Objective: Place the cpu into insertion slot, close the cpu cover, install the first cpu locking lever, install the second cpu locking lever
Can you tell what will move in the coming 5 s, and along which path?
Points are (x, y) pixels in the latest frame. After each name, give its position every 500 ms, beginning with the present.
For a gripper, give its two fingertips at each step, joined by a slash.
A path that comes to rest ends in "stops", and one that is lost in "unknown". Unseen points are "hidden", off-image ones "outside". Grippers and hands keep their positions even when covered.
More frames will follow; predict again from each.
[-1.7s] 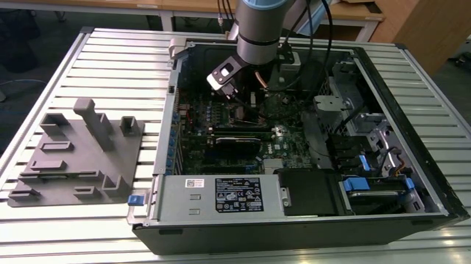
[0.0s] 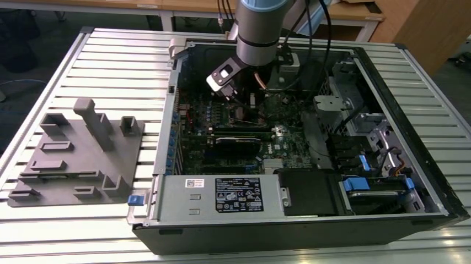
gripper: (247, 122)/(246, 109) (247, 122)/(246, 109) (247, 122)/(246, 109) (247, 123)/(246, 107) (247, 124)/(246, 106) (247, 121)/(246, 104) (248, 119)/(247, 102) (248, 119)/(247, 102) (248, 118)/(247, 104) (247, 115)/(247, 108) (247, 112)/(247, 111)

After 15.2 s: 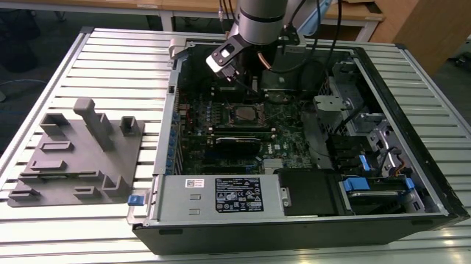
gripper: (248, 104)/(248, 104) (249, 102)/(249, 102) (249, 99)/(249, 99) (249, 98)/(249, 98) (249, 98)/(249, 98) (250, 97)/(250, 97) (250, 96)/(250, 96) (250, 96)/(250, 95) (250, 95)/(250, 94) stops

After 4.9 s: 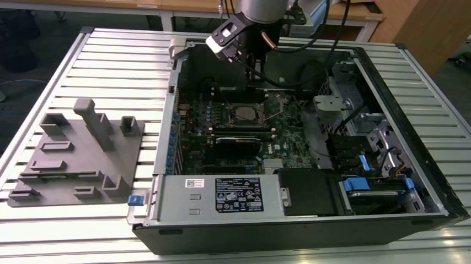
gripper: (250, 91)/(250, 91) (250, 91)/(250, 91) (251, 91)/(251, 91) (252, 91)/(252, 91) (252, 91)/(252, 91) (254, 92)/(254, 91) (258, 92)/(258, 91) (262, 92)/(262, 92) (266, 92)/(266, 92) (270, 92)/(270, 92) (274, 92)/(274, 92)

